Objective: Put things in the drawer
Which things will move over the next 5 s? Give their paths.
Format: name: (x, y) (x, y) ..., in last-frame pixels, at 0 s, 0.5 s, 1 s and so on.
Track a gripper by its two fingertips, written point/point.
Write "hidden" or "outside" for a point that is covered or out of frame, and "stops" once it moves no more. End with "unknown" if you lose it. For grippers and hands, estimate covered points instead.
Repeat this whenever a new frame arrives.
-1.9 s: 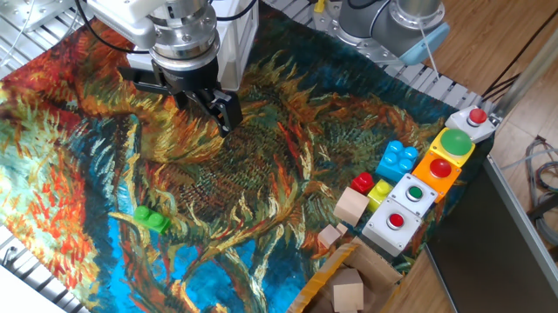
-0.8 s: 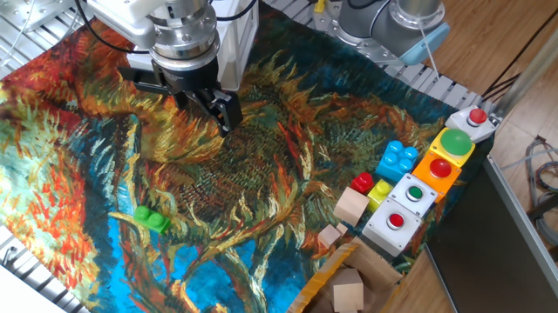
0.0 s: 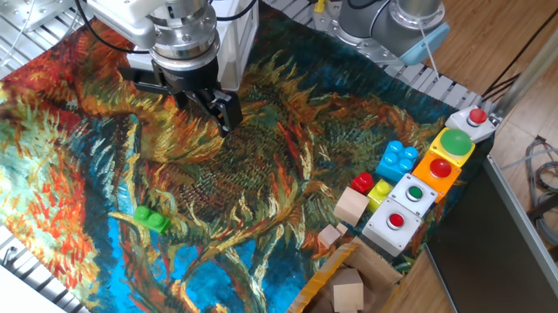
gripper: (225, 130)/(187, 104) (225, 130)/(187, 104) (203, 131)/(202, 131) (200, 142)/(199, 142) (195, 144)/(194, 144) (185, 146)/(184, 146) (182, 149)/(181, 149) (179, 150)/(177, 150) (192, 148)/(179, 150) (190, 157)/(161, 166) (188, 164)/(160, 175)

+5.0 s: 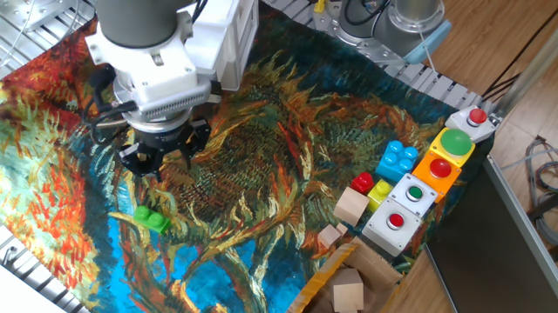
gripper: (187, 164)/(160, 175) (170, 174)/(144, 188) (164, 182)/(137, 198) (151, 199)/(124, 219) (153, 201)/(125, 224) (150, 208)/(124, 232) (156, 209)/(132, 234) (164, 205)/(140, 230) (163, 206)/(139, 231) (165, 208)/(143, 231) (167, 208)/(146, 231)

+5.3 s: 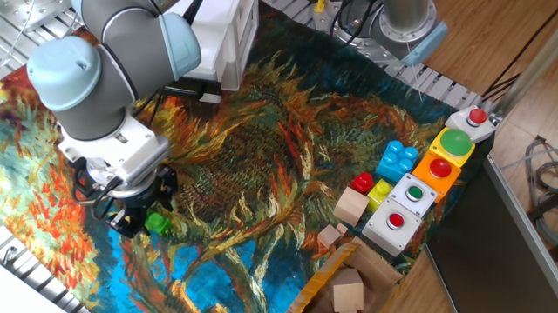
green toy brick: (152, 220) (153, 220) (157, 218) (150, 213) (140, 208) (133, 203) (131, 183) (130, 162) (138, 135) (146, 106) (146, 86)
gripper: (168, 210)/(147, 232) (168, 213)/(149, 232) (162, 223)/(161, 224) (155, 208)/(155, 208) (145, 200)/(144, 200) (136, 208)/(135, 209) (134, 180)/(133, 180) (134, 162)/(133, 163) (144, 135)/(143, 135) (149, 108)/(149, 108) (150, 92)/(150, 92)

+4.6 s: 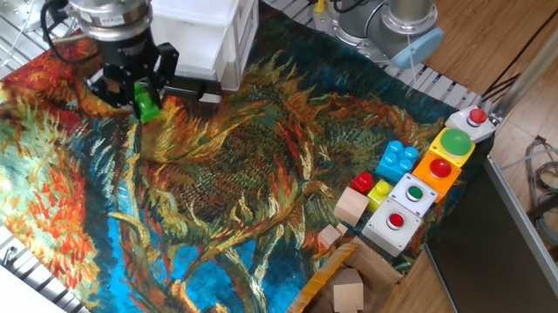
green toy brick: (146, 103) (146, 82) (148, 71) (152, 52) (152, 41) (149, 43) (156, 38) (160, 35) (170, 36) (171, 40) (173, 45)
gripper: (149, 108)/(149, 108) (150, 92)/(150, 92) (152, 80)/(151, 80) (160, 62)/(159, 62) (158, 47)/(158, 47) (154, 52)/(153, 52) (162, 48)/(161, 48) (161, 45)/(160, 45) (172, 44)/(171, 44) (179, 47)/(179, 47) (179, 53)/(178, 53)

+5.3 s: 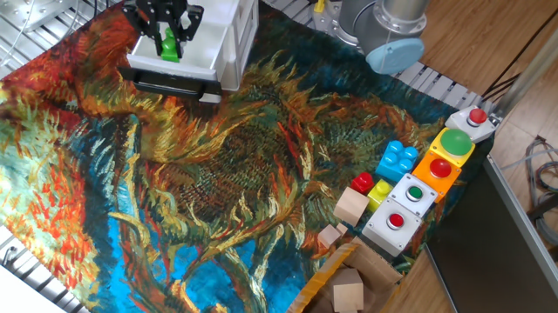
green toy brick: (170, 46) (170, 59) stops
gripper: (183, 55)/(164, 54) (186, 56)/(161, 54) (186, 48)/(161, 47) (171, 36)/(170, 36) (168, 36)/(167, 36) (168, 59)/(167, 59) (168, 68)/(167, 68) (169, 79)/(168, 79) (173, 81)/(172, 81) (177, 80)/(176, 80) (182, 71)/(182, 71)

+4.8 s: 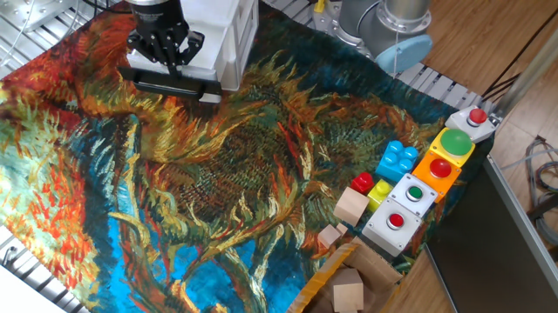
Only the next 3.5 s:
white drawer with black handle: (178, 57) (184, 45) (189, 36) (194, 26) (199, 21) stops
gripper: (179, 78)/(178, 78) (184, 66)/(183, 66) (189, 51)/(188, 51) (194, 41)/(193, 41) (200, 31)/(199, 31) (199, 32)/(198, 32) (190, 45)/(190, 45) (178, 58)/(177, 58)

